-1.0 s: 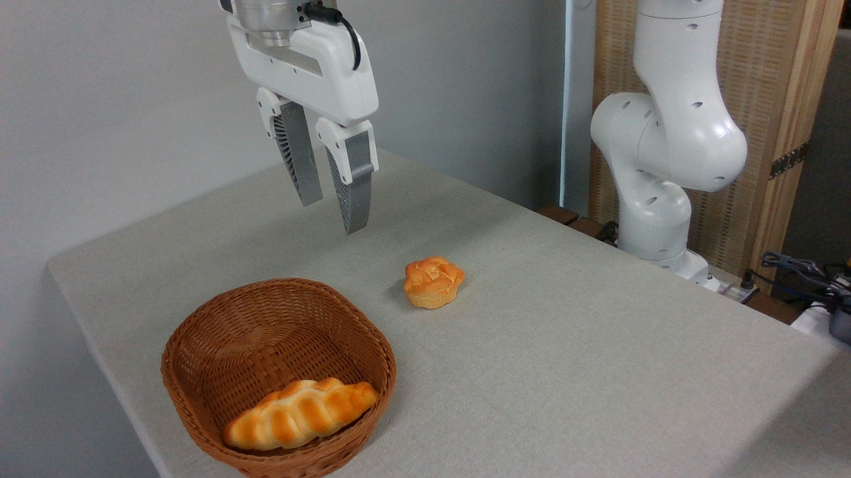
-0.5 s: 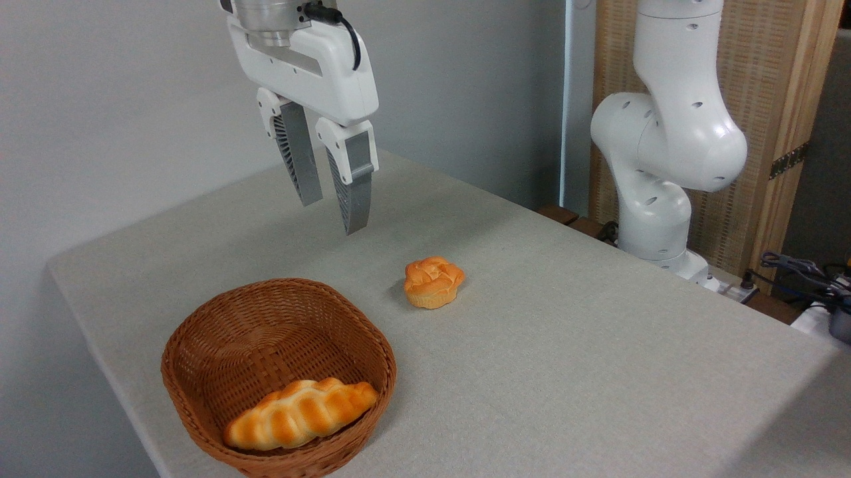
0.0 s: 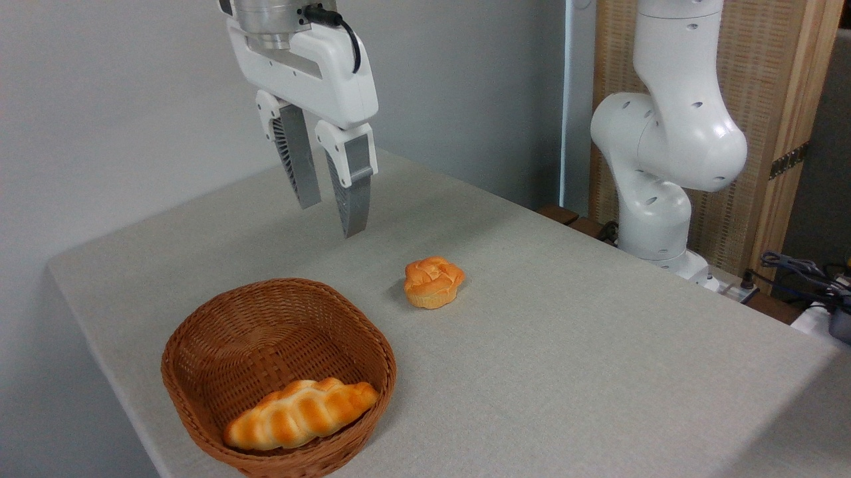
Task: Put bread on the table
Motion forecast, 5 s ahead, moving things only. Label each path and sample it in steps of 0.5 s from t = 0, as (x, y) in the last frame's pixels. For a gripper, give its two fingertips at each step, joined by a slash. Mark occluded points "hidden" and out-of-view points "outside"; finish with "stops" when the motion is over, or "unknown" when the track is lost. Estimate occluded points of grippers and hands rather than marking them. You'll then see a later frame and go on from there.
robot gripper: (354, 235)/(310, 206) (350, 279)/(302, 247) (336, 337)/(298, 299) (323, 395)/(293, 351) (317, 420)/(293, 377) (314, 428)/(296, 386) (312, 426)/(299, 389) (310, 422)/(300, 396) (306, 415)/(297, 397) (301, 409)/(293, 394) (294, 396)/(286, 383)

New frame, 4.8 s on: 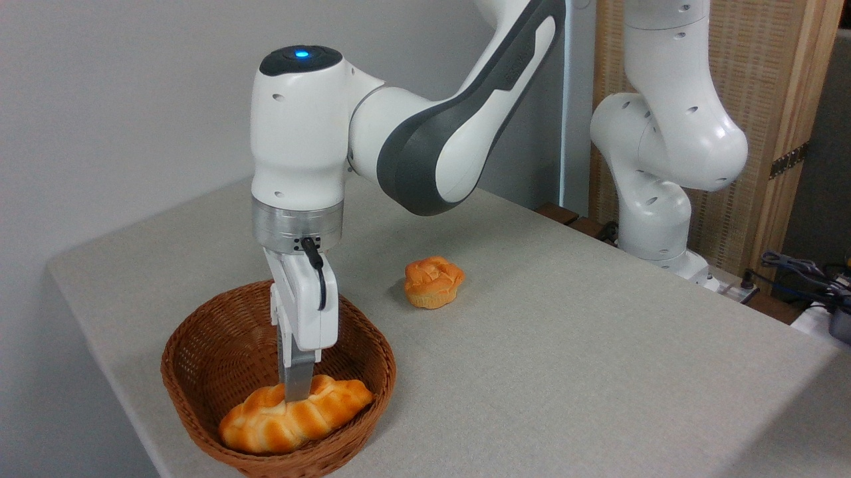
long braided bread loaf: (294, 414) (285, 402) (282, 372) (351, 352) (420, 332) (465, 323) (488, 321) stops
robot gripper: (296, 401)/(289, 388) (290, 389)/(282, 376) (289, 358)/(281, 347) (357, 339)/(349, 327) (426, 319)/(417, 308) (466, 311)/(457, 301) (483, 312)/(473, 302) (478, 310)/(465, 297) (447, 300)/(423, 274) (416, 289)/(380, 251) (373, 268)/(326, 234)

